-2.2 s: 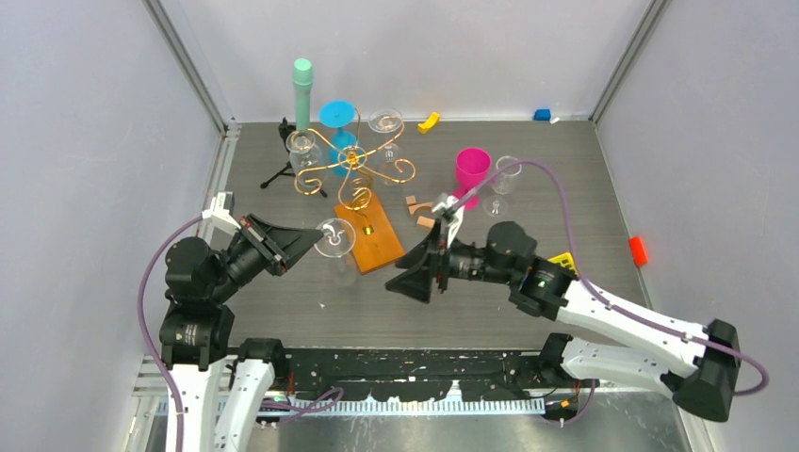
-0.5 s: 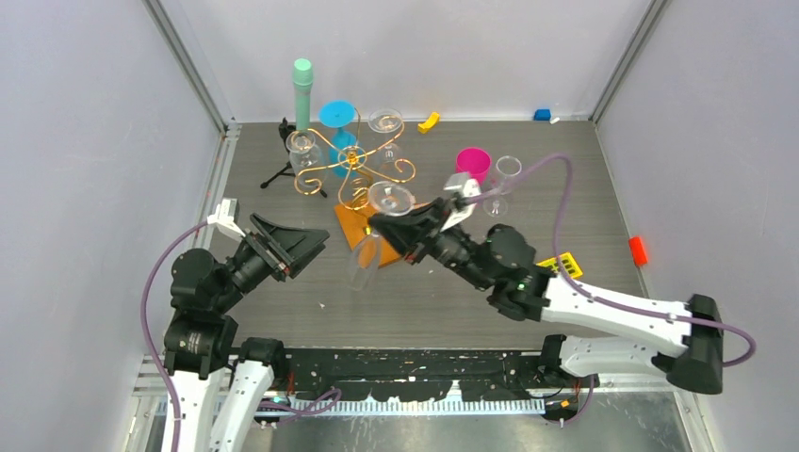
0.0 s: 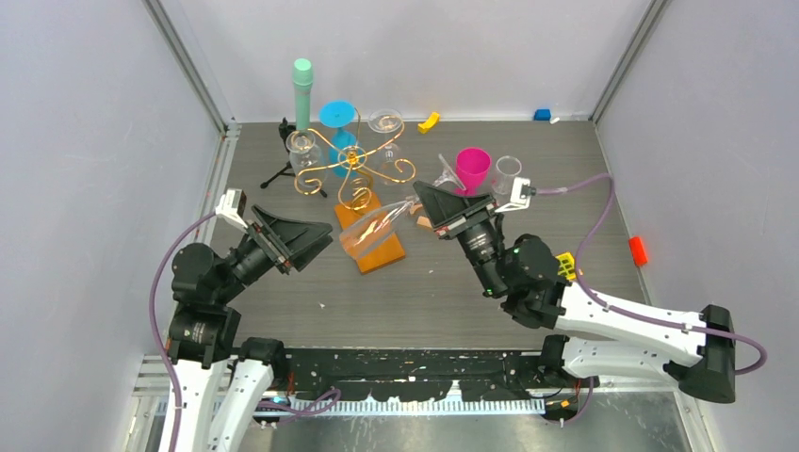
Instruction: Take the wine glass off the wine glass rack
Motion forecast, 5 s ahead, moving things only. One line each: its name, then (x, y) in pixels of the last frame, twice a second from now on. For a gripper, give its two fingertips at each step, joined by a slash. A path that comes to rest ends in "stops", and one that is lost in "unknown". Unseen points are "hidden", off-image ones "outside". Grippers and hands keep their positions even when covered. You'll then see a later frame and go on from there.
clear champagne flute: (392, 215) (388, 210) (382, 200) (384, 203) (385, 203) (371, 195) (363, 195) (364, 183) (366, 148) (337, 119) (274, 108)
robot's left gripper: (331, 236)/(330, 223) (332, 228)/(327, 218) (329, 221)/(320, 209) (326, 218)/(314, 201) (324, 216)/(313, 201) (324, 218)/(312, 203) (324, 208)/(322, 206) (322, 191)/(321, 190) (327, 155)/(327, 154) (323, 129)/(323, 129) (261, 115)/(263, 115)
robot's right gripper: (419, 183)/(419, 183) (412, 178)/(412, 179) (406, 164)/(406, 165) (411, 169)/(411, 170) (414, 169)/(414, 169) (398, 162)/(398, 162) (391, 164)/(391, 164) (397, 163)/(397, 164) (414, 180)/(417, 180) (486, 207)/(493, 207) (497, 219)/(508, 221)

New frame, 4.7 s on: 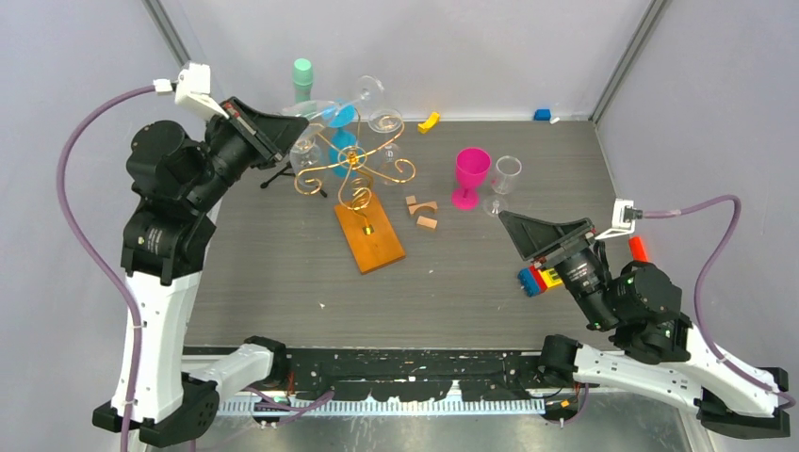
clear champagne flute: (327, 110) (260, 119) (243, 164) (260, 205) (260, 214) stops
robot's left gripper: (303, 120)/(304, 119) (240, 126)/(242, 126) (252, 162)/(253, 162) (256, 196)/(257, 196) (256, 201)/(259, 200) (245, 191)/(261, 185) (241, 162)/(271, 142) (280, 149)/(293, 132) (288, 144)/(294, 135) (291, 143)/(293, 140) (292, 137)/(292, 137)
robot's right gripper: (498, 212)/(506, 213) (496, 222)/(508, 224) (477, 231)/(491, 234) (479, 236)/(493, 239) (484, 236)/(496, 240) (493, 235)/(504, 240) stops

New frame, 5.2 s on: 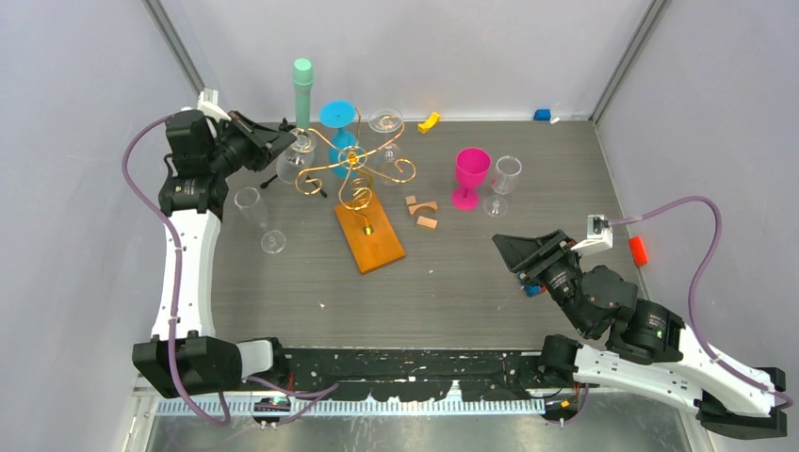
clear short-stemmed glass: (296, 157) (296, 151) (299, 147) (303, 143) (309, 144) (309, 152) (302, 164) (277, 171) (269, 173) (296, 163) (308, 154)
robot's left gripper: (292, 137)/(292, 137) (288, 130)/(289, 129) (290, 123)/(290, 123) (292, 122)/(292, 121) (296, 122)/(296, 122) (301, 133)/(301, 132) (296, 144)/(296, 144) (272, 159)/(273, 159) (255, 154)/(255, 154) (283, 148)/(283, 147) (278, 136)/(278, 135)
robot's right gripper: (493, 236)/(503, 241) (493, 236)/(503, 241) (493, 236)/(503, 241) (494, 235)/(504, 240) (494, 235)/(504, 240) (494, 235)/(504, 240) (492, 236)/(502, 241) (490, 237)/(500, 242) (486, 237)/(496, 242) (460, 239)/(476, 241) (401, 232)/(412, 227)

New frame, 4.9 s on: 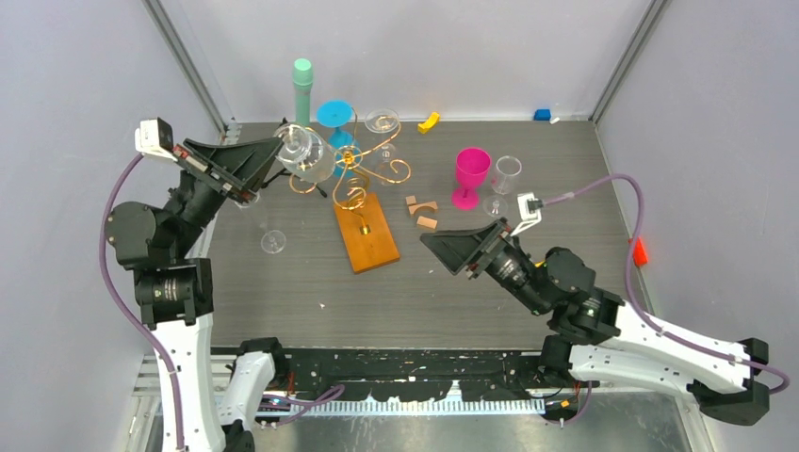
clear short-stemmed glass: (306, 154) (321, 153) (330, 154) (330, 157) (332, 161) (363, 161) (467, 146) hidden (557, 187) (541, 201) (539, 201)
robot's left gripper: (279, 137)/(278, 136) (291, 135)/(291, 134) (298, 138)/(298, 138) (293, 137)/(292, 136) (289, 142)/(287, 140) (291, 166)/(286, 154) (257, 211)/(288, 206) (247, 228)/(285, 227) (242, 240)/(283, 244) (252, 247)/(291, 256) (258, 249)/(296, 260)
robot's right gripper: (421, 235)/(434, 232) (374, 210)/(386, 204) (359, 158)/(359, 159) (352, 172)/(343, 169) (353, 176)/(352, 175) (366, 169)/(366, 168) (476, 159)/(478, 159) (562, 131)/(564, 131) (545, 180)/(547, 181) (531, 195)/(532, 195) (527, 189)/(537, 194)

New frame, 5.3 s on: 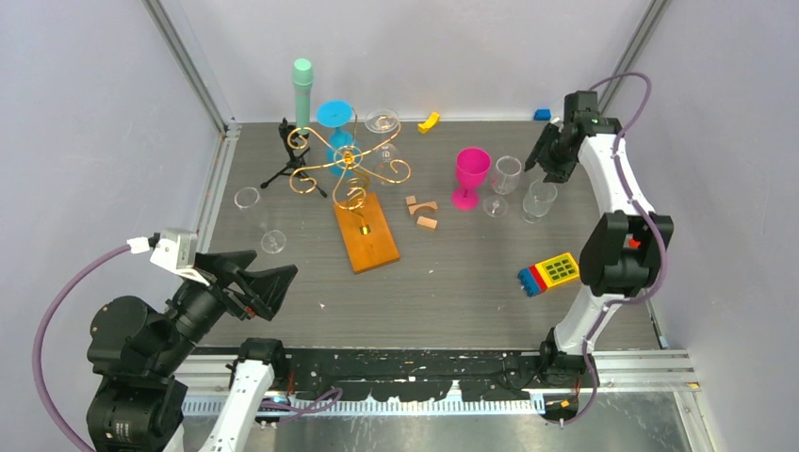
robot's left gripper: (257, 250)/(295, 262) (252, 248)/(292, 262) (258, 242)/(295, 253) (263, 228)/(298, 232) (264, 224)/(298, 226) (265, 227)/(298, 226) (265, 230)/(299, 228) (261, 232)/(297, 231) (261, 233)/(296, 231) (257, 231)/(293, 231) (255, 230)/(291, 230)
robot's right gripper: (526, 170)/(544, 179) (452, 138)/(472, 147) (403, 115)/(413, 124) (396, 112)/(402, 118) (392, 115)/(399, 121) (387, 115)/(392, 121) (382, 118)/(386, 124) (386, 118)/(386, 118) (395, 115)/(395, 115) stops

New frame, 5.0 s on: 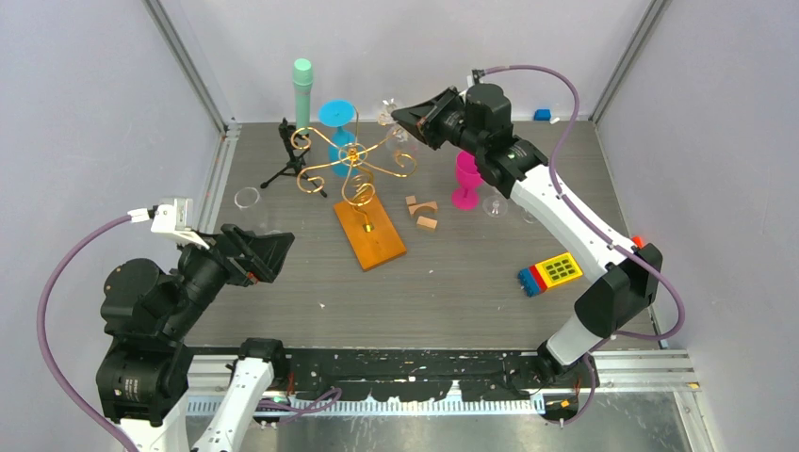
clear round wine glass: (396, 130) (390, 145) (377, 133) (401, 112) (434, 134) (462, 195) (471, 229) (466, 244) (465, 250) (465, 252) (457, 239)
robot's left gripper: (255, 230)/(291, 230) (254, 231)/(291, 230) (254, 231)/(291, 231) (255, 231)/(292, 231) (280, 223)/(311, 233) (323, 190)/(339, 206) (416, 225)/(424, 263) (460, 225)/(467, 268) (475, 235)/(478, 256) (484, 245)/(484, 247) (474, 230)/(474, 231)
robot's right gripper: (395, 116)/(395, 116) (387, 129)/(387, 129) (373, 116)/(374, 116) (389, 100)/(389, 100) (439, 112)/(439, 112) (468, 198)/(468, 198) (481, 230)/(481, 230) (481, 241)/(481, 241) (482, 242)/(482, 242) (482, 241)/(482, 241) (501, 231)/(497, 247)

